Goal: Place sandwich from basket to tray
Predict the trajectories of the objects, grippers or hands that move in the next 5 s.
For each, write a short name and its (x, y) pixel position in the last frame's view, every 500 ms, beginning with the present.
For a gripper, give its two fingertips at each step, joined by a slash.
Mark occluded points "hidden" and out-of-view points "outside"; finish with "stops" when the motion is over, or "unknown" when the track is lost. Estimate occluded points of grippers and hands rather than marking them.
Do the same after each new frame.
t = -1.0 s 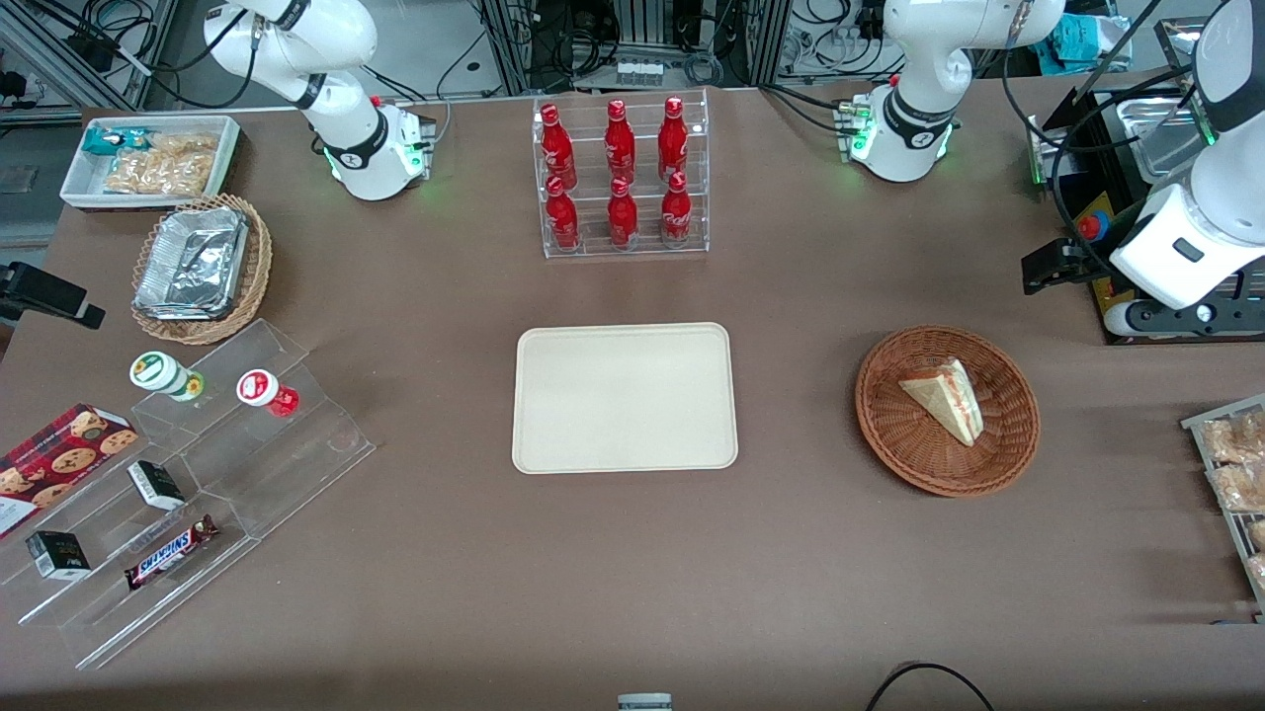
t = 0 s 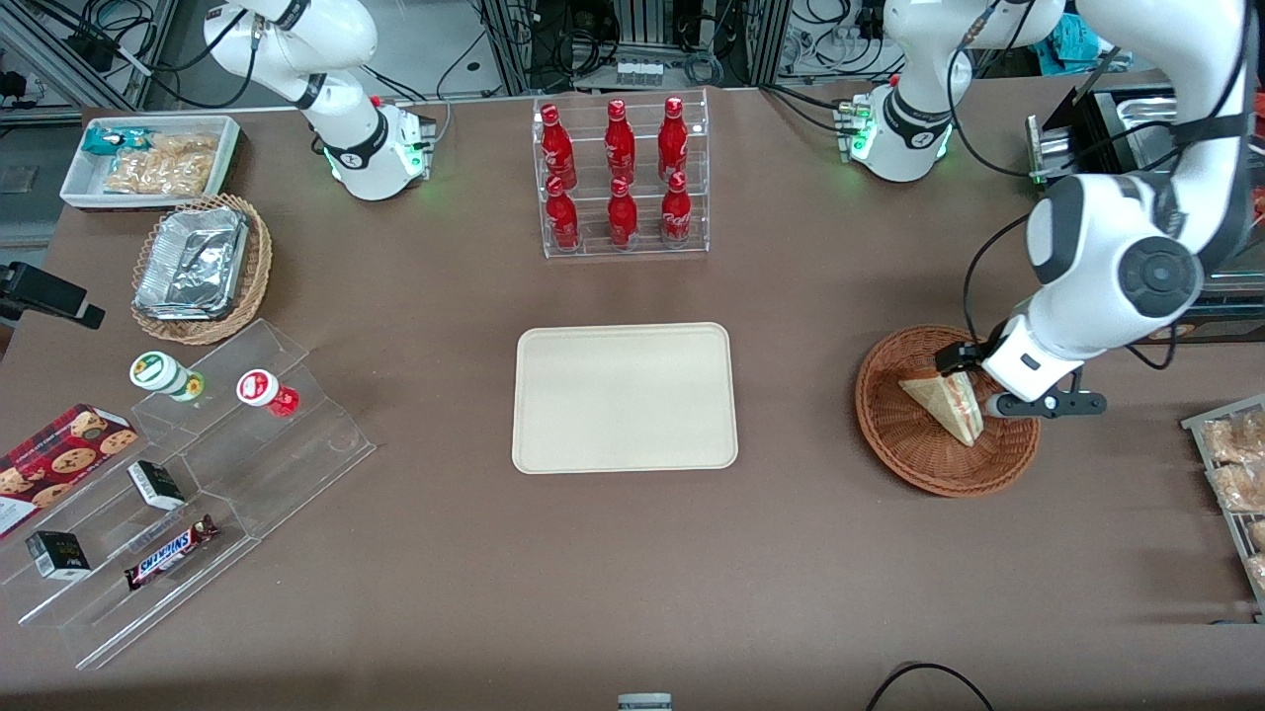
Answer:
wrapped triangular sandwich: (947, 399) (947, 399) (947, 399) (933, 396) (858, 399) (732, 411) (649, 412) (628, 402) stops
gripper: (945, 371)/(1006, 369) (938, 387)/(980, 357) (935, 401)/(964, 364) (929, 389)/(941, 376) (854, 385)/(863, 382) (706, 396)/(715, 393) (631, 393)/(639, 391) (620, 383)/(628, 381) (606, 381)/(633, 374) (629, 376)/(684, 358) (758, 380)/(817, 361)

